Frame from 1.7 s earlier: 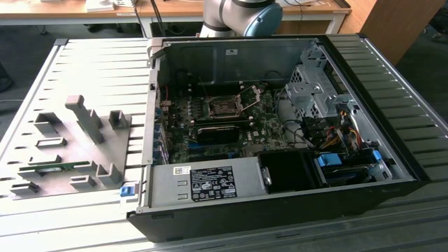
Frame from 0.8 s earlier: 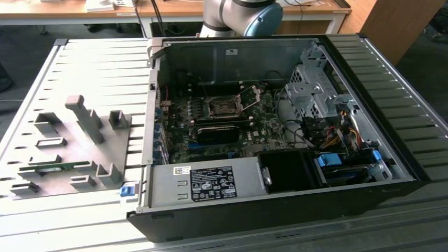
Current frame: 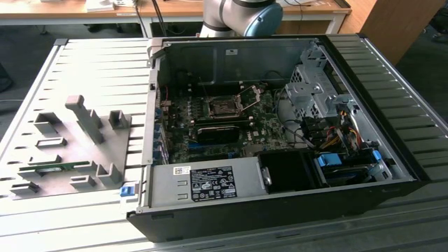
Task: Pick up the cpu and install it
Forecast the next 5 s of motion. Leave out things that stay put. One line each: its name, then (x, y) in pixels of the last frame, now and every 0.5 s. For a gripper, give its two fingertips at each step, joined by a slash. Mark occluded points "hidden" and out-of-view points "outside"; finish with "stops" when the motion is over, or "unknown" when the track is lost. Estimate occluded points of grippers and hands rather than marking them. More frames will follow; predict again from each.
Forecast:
square silver CPU: hidden hidden hidden hidden hidden hidden hidden (15, 6) (20, 7) (28, 8) (36, 9)
gripper: outside outside outside outside (3, 19)/outside (13, 18)/outside (20, 23)/outside (31, 28)/outside (46, 29)/(10, 30) (53, 29)/(17, 31) (59, 29)/(23, 31)

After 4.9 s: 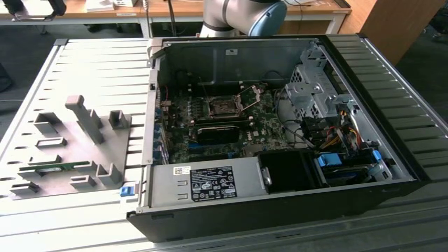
square silver CPU: (35, 9) (40, 10) (47, 10) (55, 11) (62, 12) (68, 13) (74, 14) (80, 16) (86, 17) (91, 18) (96, 20)
gripper: (58, 29)/(22, 31) (62, 29)/(27, 31) (67, 29)/(32, 31) (73, 29)/(39, 31) (80, 29)/(46, 31) (87, 30)/(53, 32) (92, 32)/(58, 34) (96, 32)/(63, 34) (102, 32)/(69, 34) (108, 35)/(75, 36) (112, 36)/(79, 38)

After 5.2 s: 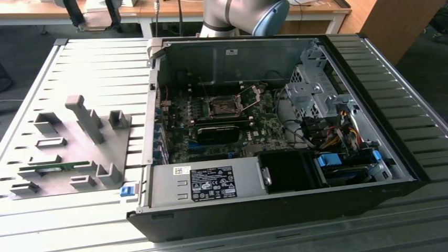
square silver CPU: (97, 20) (101, 21) (102, 22) (103, 23) (105, 23) (107, 24) (109, 25) (112, 26) (114, 27) (116, 27) (118, 27)
gripper: (113, 36)/(81, 38) (116, 37)/(84, 38) (118, 37)/(85, 39) (118, 38)/(86, 39) (120, 38)/(88, 40) (122, 39)/(90, 40) (124, 39)/(92, 41) (126, 40)/(95, 42) (128, 41)/(97, 42) (130, 41)/(99, 43) (133, 41)/(101, 43)

